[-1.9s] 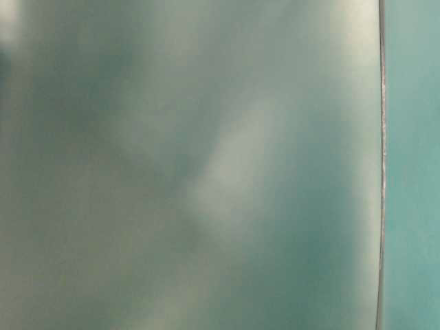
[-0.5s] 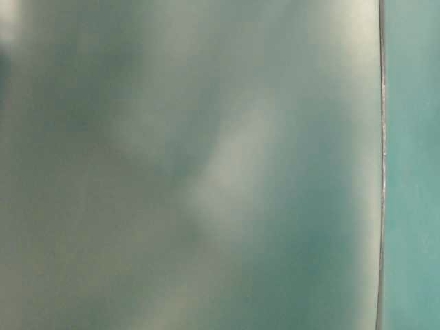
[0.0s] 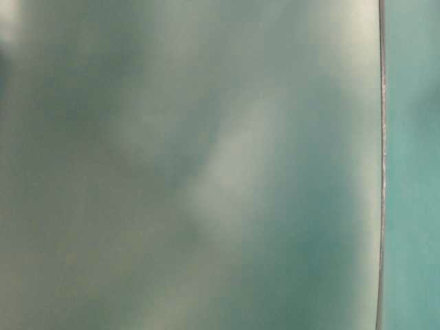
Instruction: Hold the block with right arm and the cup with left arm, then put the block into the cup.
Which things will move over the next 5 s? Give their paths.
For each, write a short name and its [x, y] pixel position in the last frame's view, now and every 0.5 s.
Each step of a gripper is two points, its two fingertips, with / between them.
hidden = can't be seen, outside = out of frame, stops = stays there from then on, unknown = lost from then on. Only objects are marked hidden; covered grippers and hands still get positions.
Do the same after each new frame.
orange plastic cup: hidden hidden hidden hidden [436, 307] [405, 215] [395, 170] [393, 155] [396, 159] stops
small orange block: hidden hidden hidden hidden hidden hidden hidden hidden [377, 27] [316, 96] [295, 139]
left gripper: outside outside outside outside outside outside outside outside [381, 32]/[386, 21] [319, 101]/[325, 88] [299, 145]/[306, 129]
right gripper: outside outside outside outside outside [439, 153]/[425, 168] [439, 134]/[423, 151] [435, 118]/[421, 136] [439, 122]/[425, 140] stops

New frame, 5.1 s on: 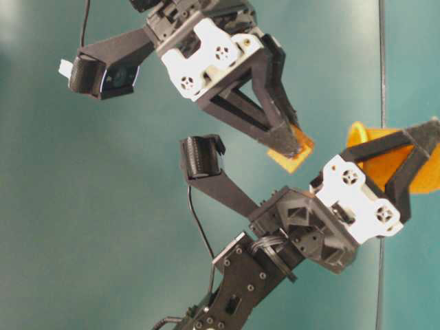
orange plastic cup: [397, 159] [392, 153] [388, 145] stops
small orange block: [291, 148] [305, 142] hidden hidden hidden hidden hidden hidden hidden hidden hidden
left gripper: [294, 155]/[301, 138] [310, 146]/[316, 132] [312, 145]/[320, 132] stops
right gripper: [437, 122]/[423, 140] [431, 114]/[418, 132] [427, 107]/[413, 125] stops

